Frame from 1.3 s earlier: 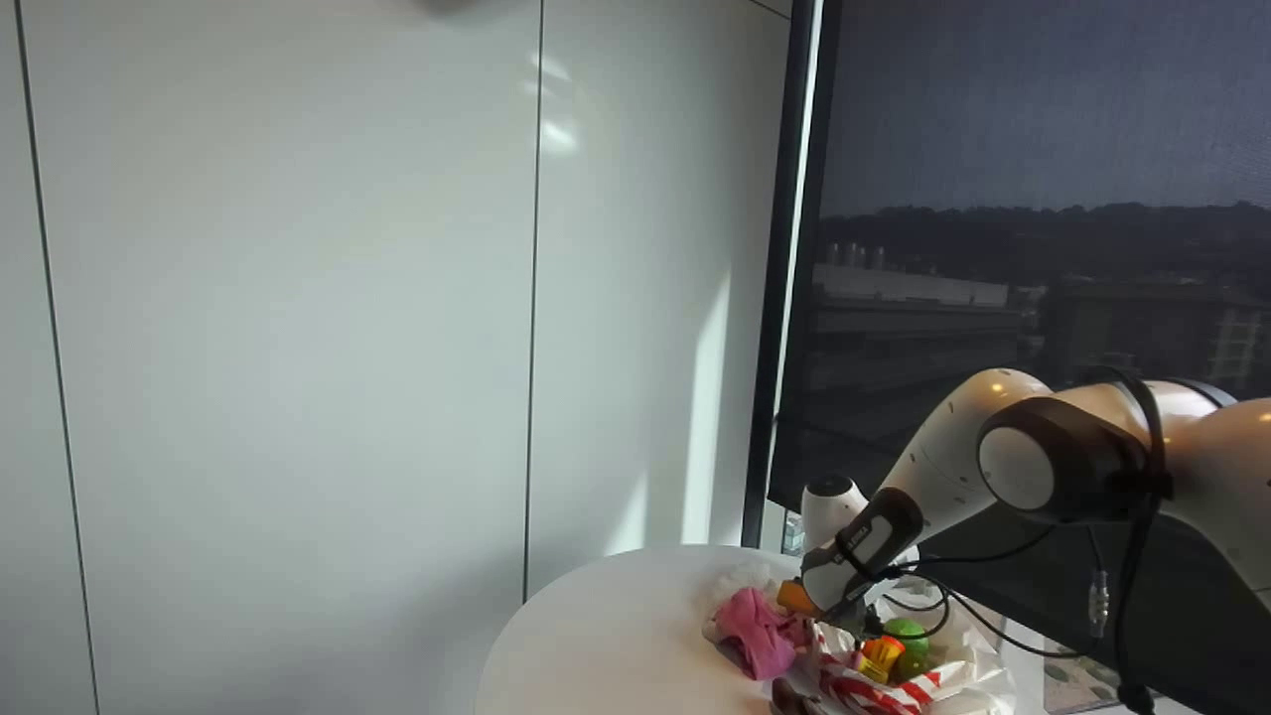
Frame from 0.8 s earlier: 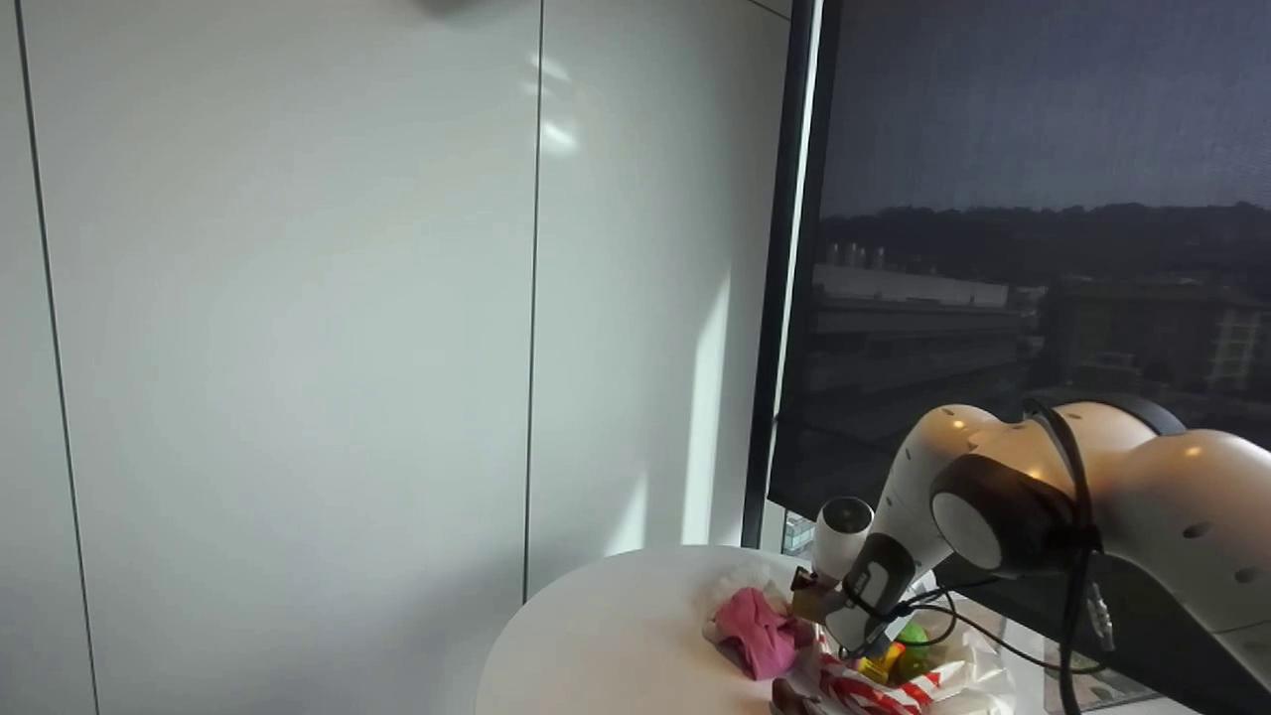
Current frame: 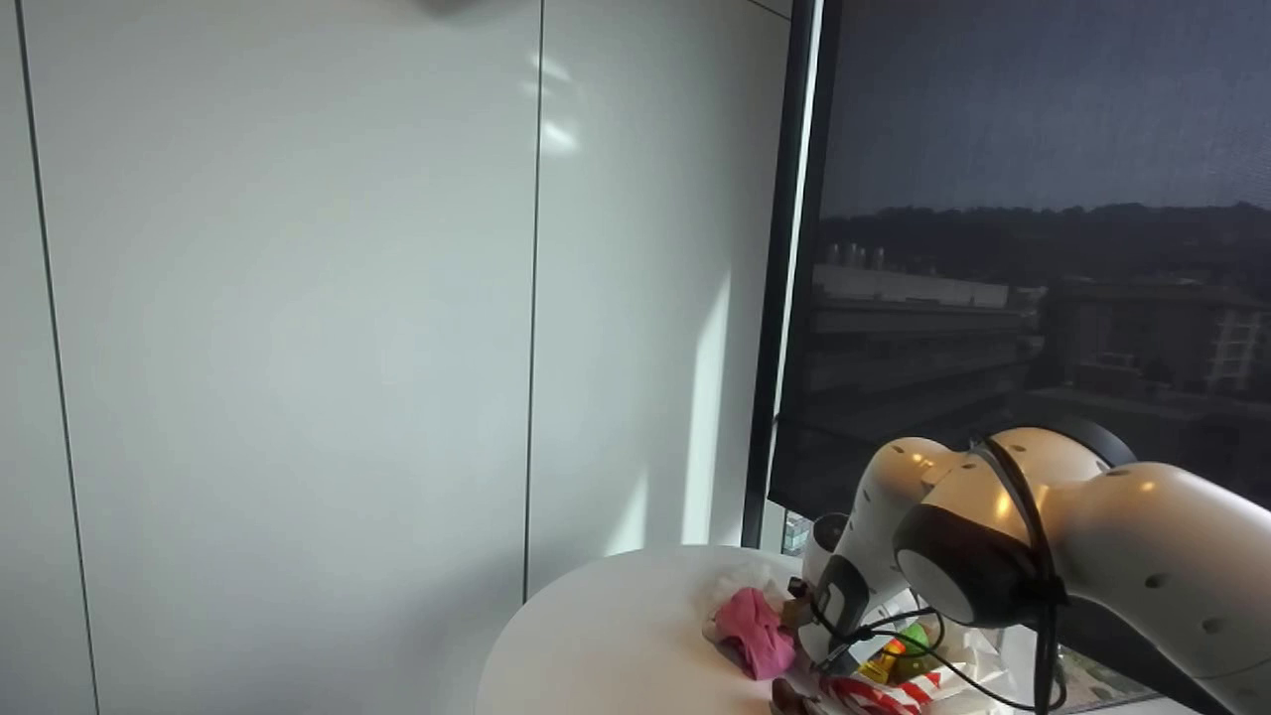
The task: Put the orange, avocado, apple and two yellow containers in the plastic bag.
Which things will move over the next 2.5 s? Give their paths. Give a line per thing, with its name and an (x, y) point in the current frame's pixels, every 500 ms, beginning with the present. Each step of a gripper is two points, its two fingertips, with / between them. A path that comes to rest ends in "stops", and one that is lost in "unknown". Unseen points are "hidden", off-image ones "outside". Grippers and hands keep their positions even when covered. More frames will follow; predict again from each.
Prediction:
green apple: (904, 639) (902, 638) (893, 640) (884, 639) stops
gripper: (823, 614)/(816, 612) (832, 620)/(825, 618) (842, 631)/(837, 629) (839, 624)/(834, 623) (826, 623)/(820, 621) (821, 616)/(814, 613)

